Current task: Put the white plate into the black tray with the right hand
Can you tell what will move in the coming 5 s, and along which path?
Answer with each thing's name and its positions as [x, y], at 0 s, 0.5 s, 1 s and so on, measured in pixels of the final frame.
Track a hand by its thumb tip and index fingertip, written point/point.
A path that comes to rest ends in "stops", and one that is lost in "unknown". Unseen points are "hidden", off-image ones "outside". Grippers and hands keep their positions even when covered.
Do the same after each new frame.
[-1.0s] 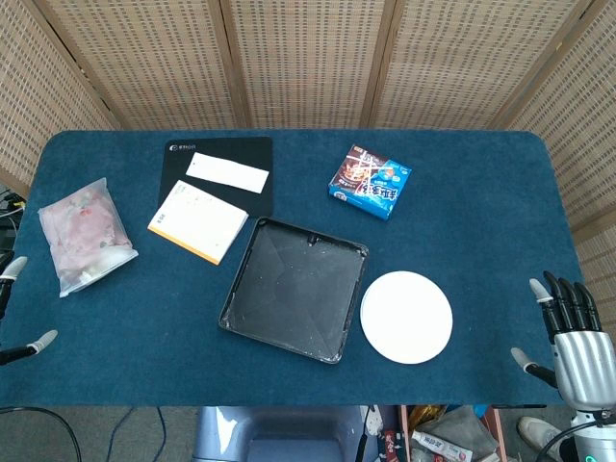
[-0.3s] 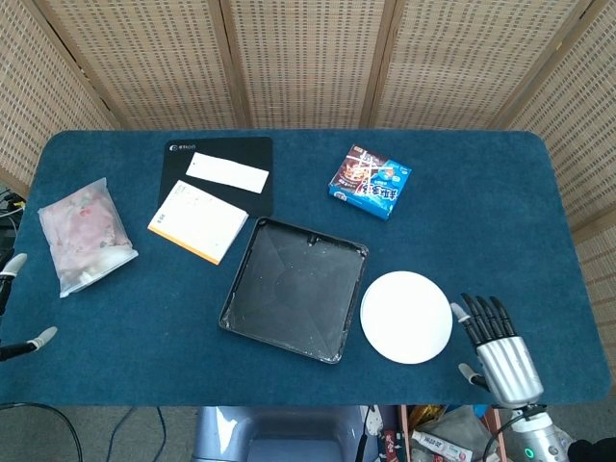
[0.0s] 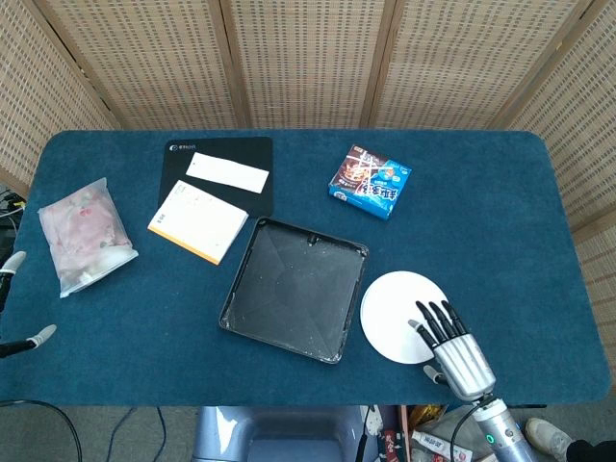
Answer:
white round plate: [406, 317] [406, 317] [406, 314] [407, 300] [410, 291] [412, 287] [378, 266] [309, 271] [285, 277] [286, 284] [296, 290]
right robot hand: [424, 367]/[409, 321] [405, 370]/[383, 333] [401, 356]/[385, 327] [402, 336]/[391, 316] [408, 323]/[399, 309] [418, 313]/[413, 301] [391, 300]/[382, 287] [318, 291]/[306, 285] [291, 293]/[279, 290] [290, 297]/[273, 286] [302, 297]/[279, 273]

